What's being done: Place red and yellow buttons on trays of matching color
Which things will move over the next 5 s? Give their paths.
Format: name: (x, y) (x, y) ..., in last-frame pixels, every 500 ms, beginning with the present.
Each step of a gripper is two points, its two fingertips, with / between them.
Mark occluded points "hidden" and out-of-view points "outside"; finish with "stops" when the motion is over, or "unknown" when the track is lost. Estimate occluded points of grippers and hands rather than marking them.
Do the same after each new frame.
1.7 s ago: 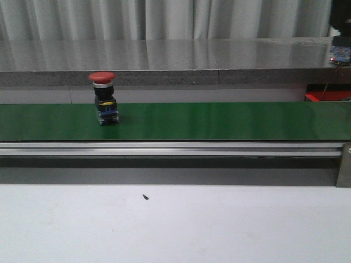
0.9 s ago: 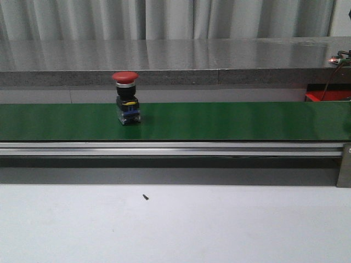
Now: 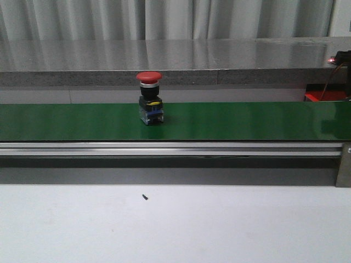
red mushroom push button: (150, 98) (163, 98) (175, 98) (190, 98) (205, 98) (218, 98) (233, 97) (246, 97) (288, 73) (346, 39) hidden
robot's right gripper: outside outside (318, 52)/(338, 57) (284, 39)/(305, 45) (269, 62)/(294, 70) (250, 81)/(279, 82) (237, 95)/(265, 94) (229, 110)/(252, 107) (252, 78)/(269, 77) outside outside

